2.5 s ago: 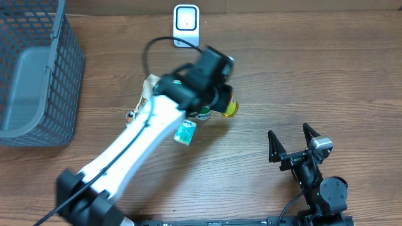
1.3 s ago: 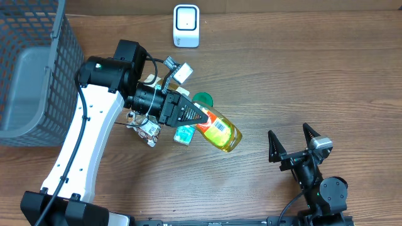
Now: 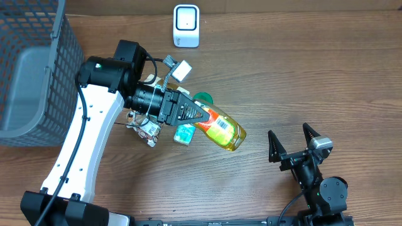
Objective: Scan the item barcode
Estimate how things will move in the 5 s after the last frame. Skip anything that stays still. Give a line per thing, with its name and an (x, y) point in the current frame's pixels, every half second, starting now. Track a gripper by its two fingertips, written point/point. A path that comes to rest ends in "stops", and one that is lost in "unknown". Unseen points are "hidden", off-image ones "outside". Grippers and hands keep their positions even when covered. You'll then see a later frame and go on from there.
yellow liquid bottle with silver cap: (214, 122) (210, 111) (193, 62) hidden hidden hidden (174, 6) hidden hidden (246, 73) (264, 107)
robot's left gripper: (205, 114)/(207, 116) (199, 106)/(204, 109) (178, 60)/(188, 60) outside outside outside/(188, 4) (180, 2)/(187, 7) (180, 3)/(187, 8) (212, 12)/(225, 15) (245, 78)/(257, 80) (255, 101)/(265, 102)

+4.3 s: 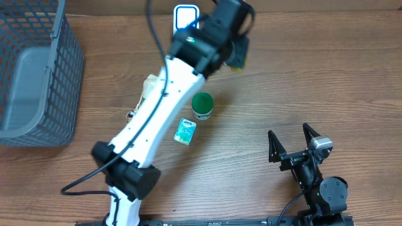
yellow liquid bottle with silver cap: (237, 55) (257, 93) (260, 103) (257, 101) stops
robot's left gripper: (230, 53)/(242, 55) (255, 94)/(266, 96) (252, 96)/(262, 97) (252, 90)/(262, 91) (248, 93)/(264, 95) (242, 92)/(270, 95) (237, 63)/(272, 65) (196, 58)/(233, 61) (175, 63)/(212, 66) (173, 68)/(209, 73) (169, 75)/(205, 81)

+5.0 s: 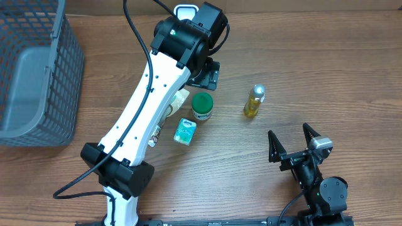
robot's left gripper: (169, 75)/(205, 81) (171, 78)/(207, 83) (171, 80)/(207, 86) (171, 80)/(207, 86) (173, 81)/(209, 87) (174, 82)/(210, 88) (187, 95)/(219, 103) (192, 95)/(221, 107) (190, 100)/(213, 118) (195, 100)/(212, 113) (196, 104)/(211, 111)

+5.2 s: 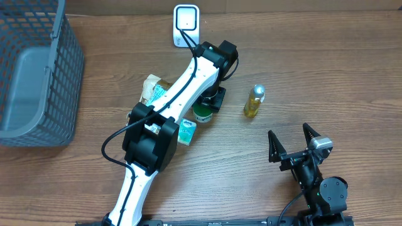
robot's left gripper: (196, 106)/(211, 111) (197, 109)/(213, 108) (196, 110)/(218, 109) (193, 102)/(221, 105) (197, 91)/(224, 97) (194, 91)/(223, 101) (193, 104)/(219, 115) (198, 105)/(225, 116) (198, 108)/(220, 116) (189, 107)/(213, 107) (185, 106)/(211, 106)

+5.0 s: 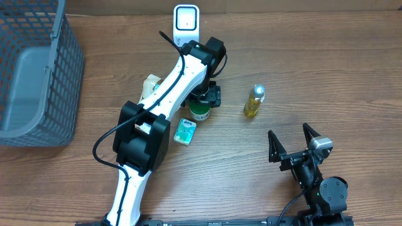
white jar with green lid: (200, 107) (200, 107) (200, 107) (201, 107) (201, 107) (202, 107) (202, 107) (201, 107) (201, 116) (202, 126) (208, 128)
robot's left gripper: (185, 106)/(211, 106) (184, 105)/(212, 107) (184, 105)/(212, 108) (190, 106)/(217, 111) (190, 110)/(215, 113) (191, 110)/(214, 112) (191, 113)/(211, 114) (191, 111)/(210, 112) (184, 115)/(204, 111) (193, 134)/(213, 127) (201, 137)/(220, 128)

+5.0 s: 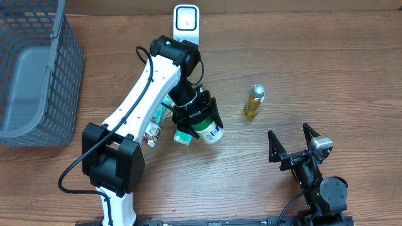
white jar with green lid: (208, 128) (210, 127) (211, 127) (211, 127) (207, 123) (202, 118) (201, 103) (197, 69) (188, 30) hidden (189, 5)
robot's left gripper: (201, 137)/(220, 128) (203, 138)/(222, 128) (203, 138)/(223, 127) (204, 138)/(223, 127) (204, 138)/(223, 127) (196, 129)/(216, 121) (191, 110)/(210, 104) (185, 72)/(204, 65) (173, 31)/(191, 24) (171, 2)/outside (178, 1)/(196, 1)

